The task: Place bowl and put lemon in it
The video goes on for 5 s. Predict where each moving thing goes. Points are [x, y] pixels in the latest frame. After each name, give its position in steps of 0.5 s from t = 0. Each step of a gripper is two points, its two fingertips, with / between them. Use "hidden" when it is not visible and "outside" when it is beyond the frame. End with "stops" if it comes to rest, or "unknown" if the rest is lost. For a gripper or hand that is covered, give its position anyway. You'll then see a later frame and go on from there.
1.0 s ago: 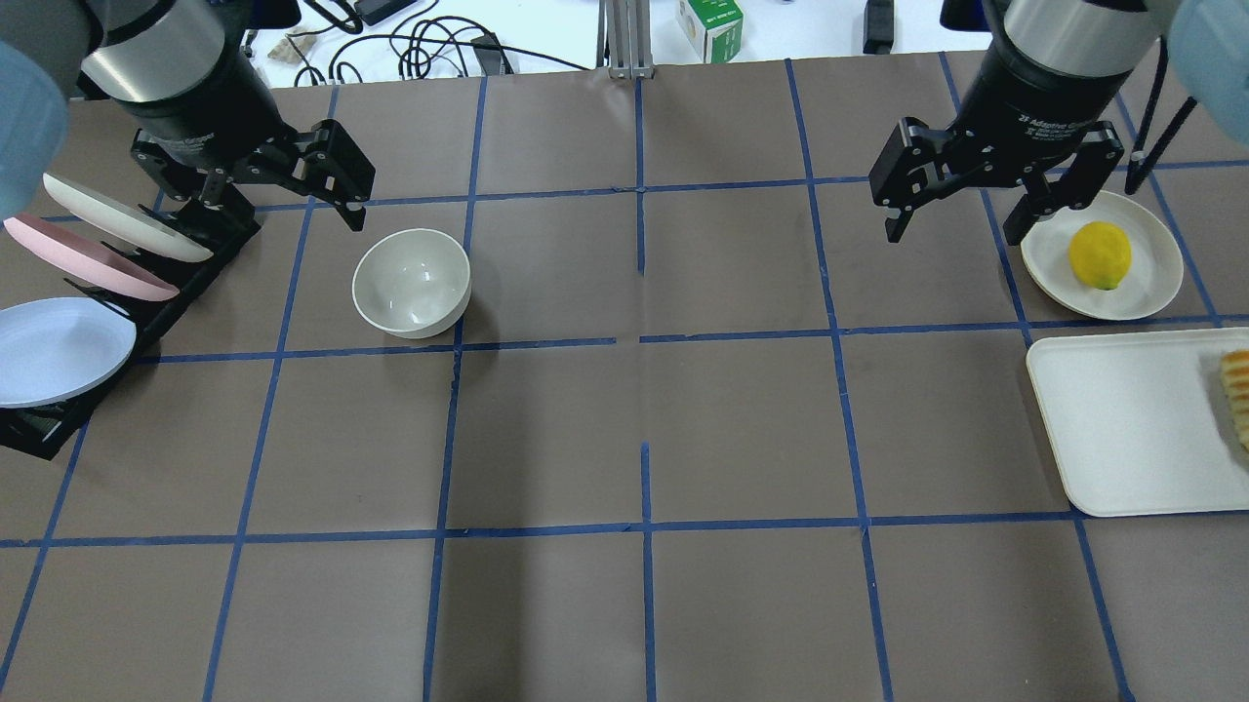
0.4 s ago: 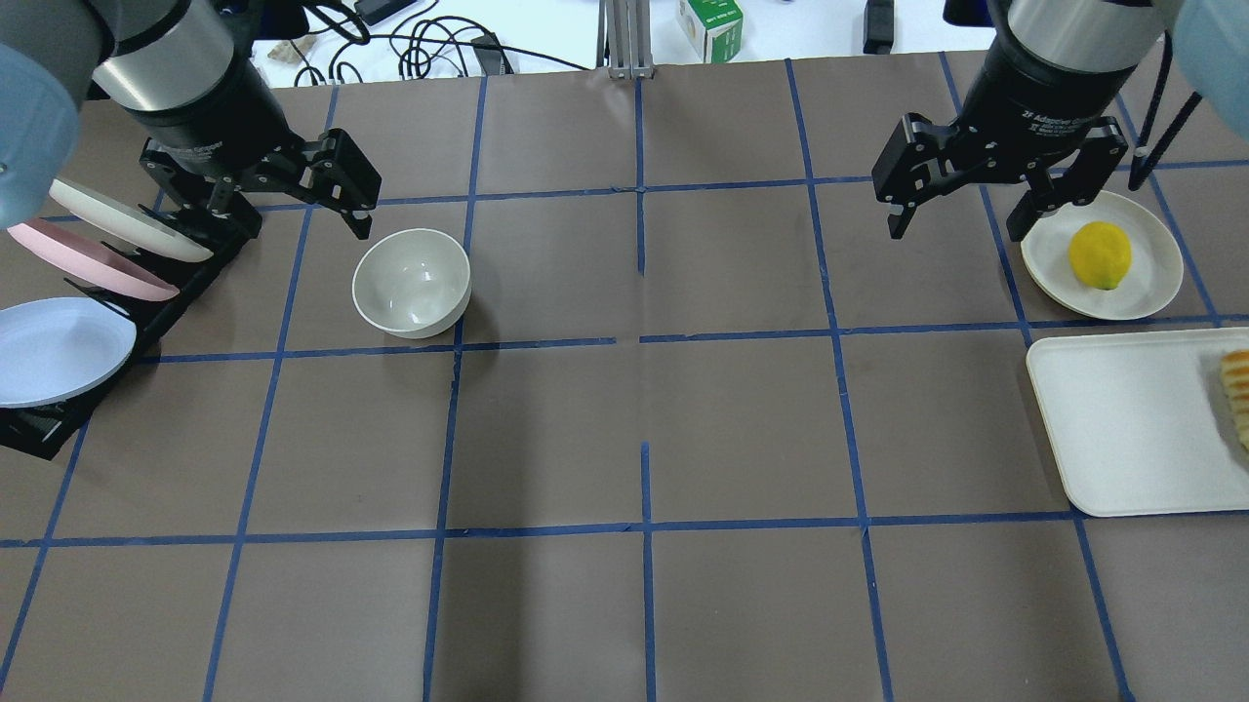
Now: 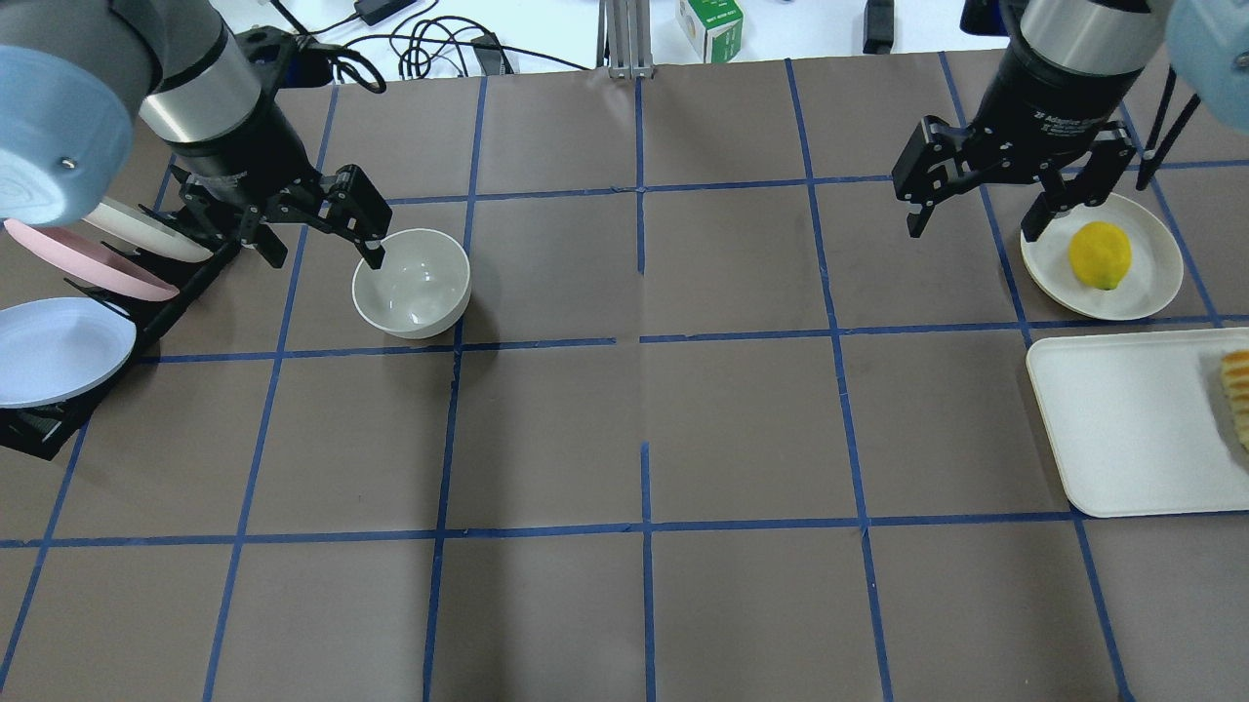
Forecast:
white bowl: [412, 283] [412, 283] [412, 283] [412, 283] [413, 282] [424, 272] [527, 276] [589, 288] [606, 303] [624, 318] [626, 320]
yellow lemon: [1099, 255] [1099, 255] [1099, 255] [1099, 255] [1100, 253] [1110, 235] [1080, 221] [1023, 216] [958, 214] [893, 213] [788, 231]
robot's left gripper: [287, 260]/[376, 260] [308, 274]/[380, 271] [330, 289]/[394, 289] [342, 295]/[402, 293] [362, 293]/[392, 291] [381, 286]/[381, 286] [467, 280]/[467, 280] [562, 309]/[562, 309] [576, 322]/[577, 322] [506, 270]/[556, 263] [368, 258]/[453, 261]
robot's right gripper: [918, 231]/[1024, 236] [1037, 212]/[1131, 216] [1098, 226]/[1179, 219] [1085, 243]/[1158, 238] [1071, 253]/[1128, 251] [1081, 236]/[1129, 236] [1054, 217]/[1105, 216] [1001, 215]/[1053, 215] [963, 211]/[1016, 214] [871, 210]/[925, 215] [745, 230]/[796, 235]

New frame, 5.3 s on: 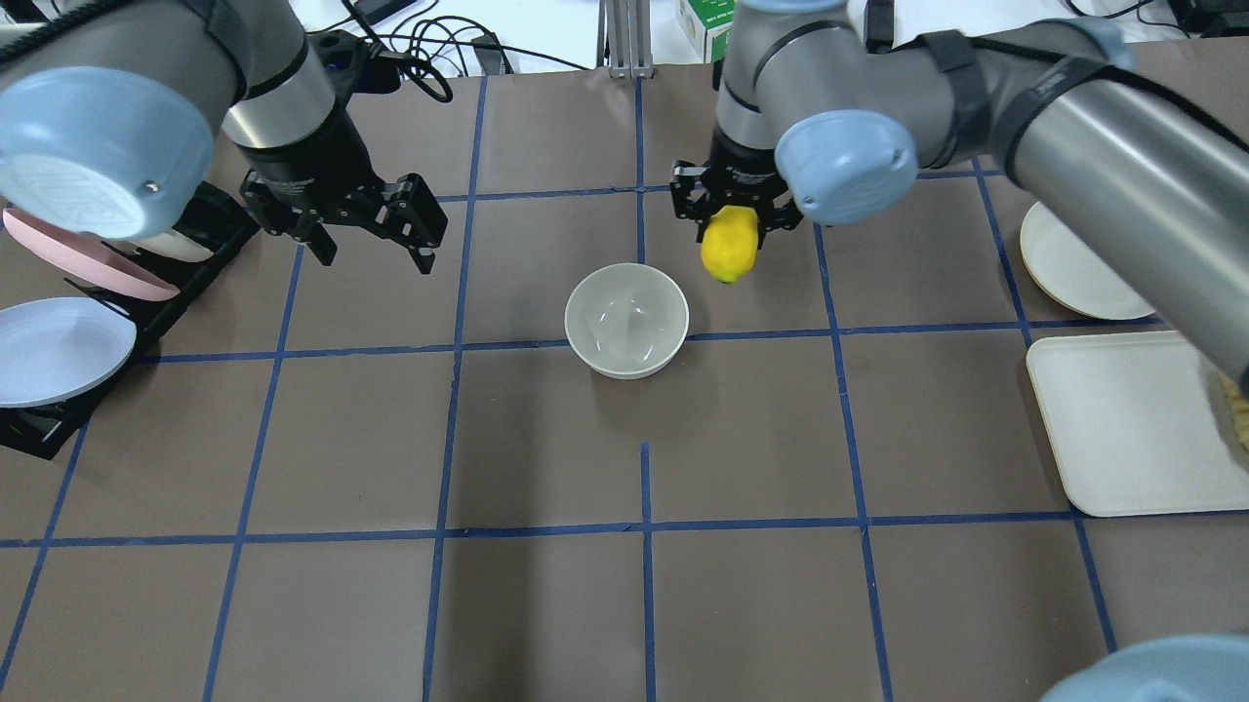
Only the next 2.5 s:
yellow lemon: [730, 242] [688, 275] [647, 308] [626, 325] stops
robot's left gripper: [318, 262]/[410, 270] [288, 252]/[384, 262] [289, 245]/[385, 252] [288, 245]/[384, 252] [281, 235]/[379, 242] [279, 233]/[377, 240]
robot's right gripper: [676, 247]/[726, 253] [615, 286]/[661, 291] [606, 311]/[651, 315] [608, 324]/[652, 327] [598, 309]/[666, 315] [645, 247]/[723, 257]

